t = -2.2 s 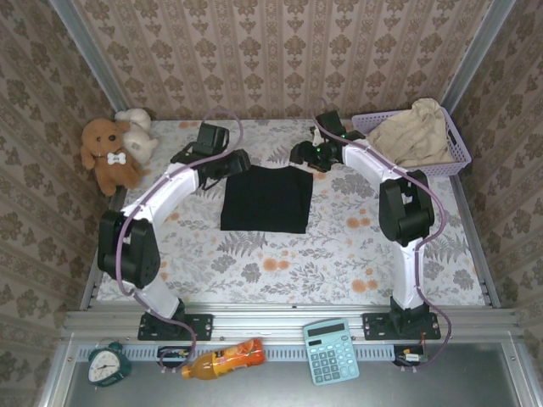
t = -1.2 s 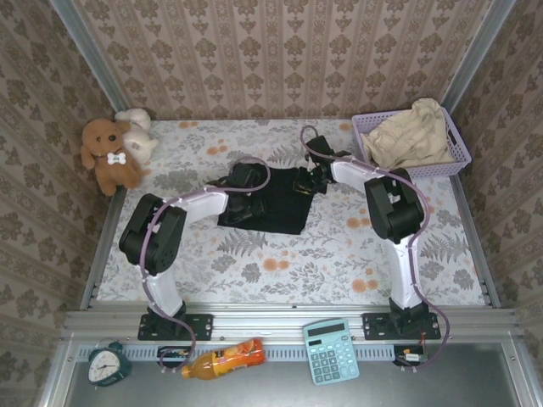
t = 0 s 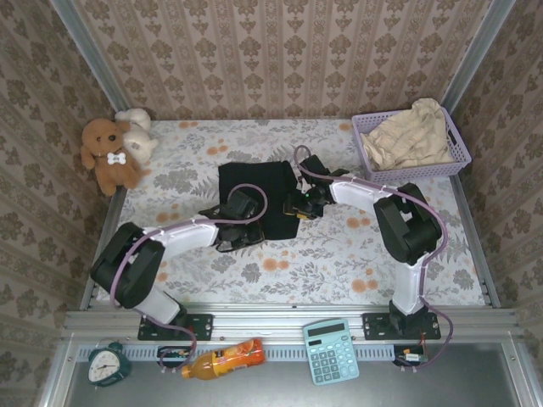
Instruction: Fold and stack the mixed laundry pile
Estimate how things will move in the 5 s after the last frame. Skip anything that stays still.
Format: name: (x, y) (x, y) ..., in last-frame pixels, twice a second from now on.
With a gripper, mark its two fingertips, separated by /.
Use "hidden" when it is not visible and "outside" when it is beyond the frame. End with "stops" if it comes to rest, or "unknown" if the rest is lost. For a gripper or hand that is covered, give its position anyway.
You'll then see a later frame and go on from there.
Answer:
folded black garment: (258, 200) (268, 202) (278, 204) (280, 204) (279, 204) (279, 204) (281, 207) (283, 211) (283, 211) (244, 217) (204, 222)
robot's left gripper: (259, 238)/(259, 238) (266, 225)/(266, 225) (265, 229)/(266, 229) (233, 217)/(246, 209) (227, 217)/(237, 211) (229, 211)/(233, 209) (229, 211)/(232, 209) (225, 210)/(242, 200) (267, 183)/(275, 180) (282, 200)/(290, 196) (194, 212)/(202, 204)
robot's right gripper: (288, 212)/(298, 215) (291, 212)/(292, 212) (297, 243)/(298, 243) (308, 211)/(320, 217) (314, 183)/(325, 187) (316, 186)/(322, 189) (328, 183)/(328, 183) (331, 197)/(345, 204) (316, 208)/(325, 212) (318, 196)/(336, 204) (325, 191)/(343, 198)

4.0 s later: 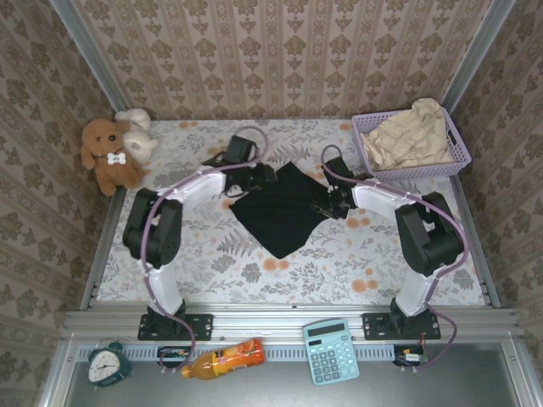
folded black garment: (283, 211) (244, 217) (204, 222) (165, 228) stops
beige drawstring shorts: (411, 138) (411, 138) (411, 138) (411, 138) (392, 126) (374, 113) (327, 151) (274, 218) (274, 211) (272, 193) (271, 174)
robot's left gripper: (266, 182)/(273, 179) (282, 200)/(291, 196) (195, 211)/(203, 204) (150, 219)/(161, 209) (191, 188)/(215, 173) (228, 207)/(251, 191) (224, 189)/(246, 173) (212, 200)/(236, 184) (228, 218)/(253, 206) (256, 227)/(256, 227) (221, 142)/(221, 142)
robot's right gripper: (316, 208)/(325, 212) (318, 197)/(335, 204) (325, 191)/(343, 198) (355, 151)/(380, 165) (370, 136)/(387, 147) (385, 106)/(385, 107) (342, 81)/(342, 81) (323, 189)/(341, 196) (333, 213)/(355, 223) (328, 218)/(331, 220) (346, 159)/(346, 159)

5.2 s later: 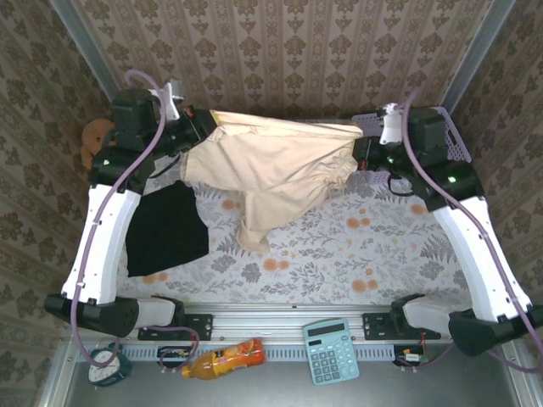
beige drawstring shorts: (270, 167) (271, 173) (273, 180) (275, 191) (276, 199) (277, 197) stops
robot's left gripper: (216, 119)/(216, 119) (193, 82)/(193, 82) (218, 97)/(230, 86) (219, 147)/(243, 133) (241, 212)/(261, 200) (233, 179)/(249, 166) (226, 164)/(250, 152) (209, 241)/(234, 224) (222, 262)/(238, 235) (223, 272)/(230, 249) (220, 267)/(220, 267)
robot's right gripper: (355, 145)/(356, 145) (374, 130)/(375, 130) (348, 115)/(361, 124) (349, 156)/(367, 164) (337, 198)/(347, 203) (353, 200)/(354, 200) (339, 193)/(356, 201) (339, 221)/(356, 232) (341, 210)/(345, 214) (339, 217)/(340, 218) (340, 218)/(341, 219)

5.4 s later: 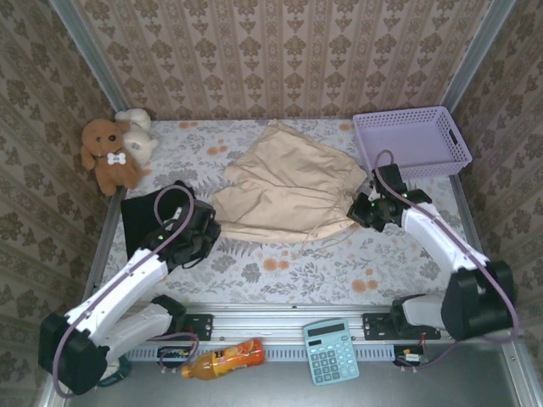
beige drawstring shorts: (288, 191) (301, 214) (304, 198) (316, 192) (316, 192) (311, 202) (296, 223) (299, 223) (302, 222) (306, 215) (308, 213)
robot's left gripper: (215, 231)/(215, 230) (208, 241)/(208, 241) (242, 158)/(242, 158) (279, 136)/(301, 124) (282, 165)/(283, 164) (262, 197)/(262, 197) (247, 157)/(266, 150) (251, 182)/(265, 177) (261, 203)/(272, 196) (265, 197)/(275, 191) (267, 196)/(281, 188)
robot's right gripper: (350, 216)/(351, 217) (361, 260)/(362, 261) (373, 222)/(374, 223) (394, 171)/(409, 197) (336, 194)/(345, 199) (326, 227)/(336, 230) (277, 229)/(294, 232) (328, 250)/(349, 255) (330, 260)/(342, 264) (342, 252)/(343, 252) (358, 262)/(358, 262)

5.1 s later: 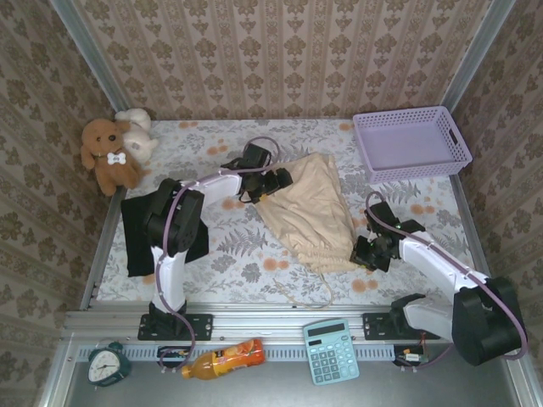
robot's left gripper: (266, 195)/(287, 184) (265, 188)/(285, 181) (282, 206)/(296, 197) (247, 172)/(271, 164) (252, 212)/(270, 201) (245, 219)/(263, 208) (243, 219)/(263, 208) (233, 200)/(258, 192) (249, 253)/(267, 246) (263, 262)/(263, 262) (233, 244)/(256, 226)
robot's right gripper: (354, 262)/(358, 264) (348, 230)/(351, 231) (323, 257)/(326, 258) (312, 212)/(326, 218) (359, 191)/(371, 200) (361, 191)/(361, 191) (371, 209)/(376, 214) (367, 195)/(379, 203) (343, 204)/(350, 208) (346, 208)/(352, 212) (344, 198)/(353, 204)

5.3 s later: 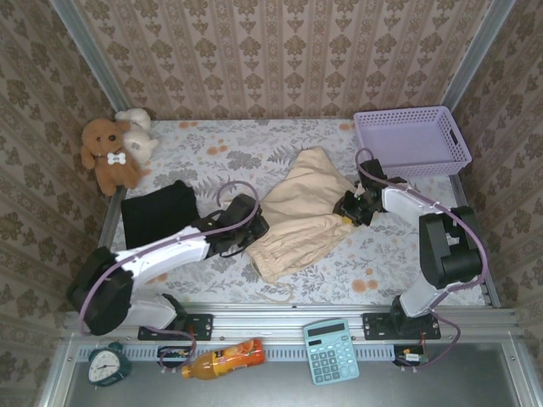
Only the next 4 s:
beige drawstring shorts: (301, 216) (295, 216) (293, 211) (293, 211) (293, 210) (298, 209) (306, 207) (306, 207) (297, 206)
robot's left gripper: (260, 228)/(264, 225) (249, 220)/(253, 217) (223, 189)/(247, 177) (221, 240)/(237, 223) (224, 241)/(235, 228) (229, 238)/(243, 226) (262, 216)/(267, 213) (247, 205)/(248, 205) (241, 202)/(242, 202)
robot's right gripper: (336, 214)/(343, 219) (330, 228)/(338, 234) (301, 199)/(302, 199) (294, 208)/(294, 208) (293, 209)/(293, 209) (293, 209)/(293, 209) (293, 209)/(293, 209) (305, 209)/(306, 209) (284, 218)/(285, 218)

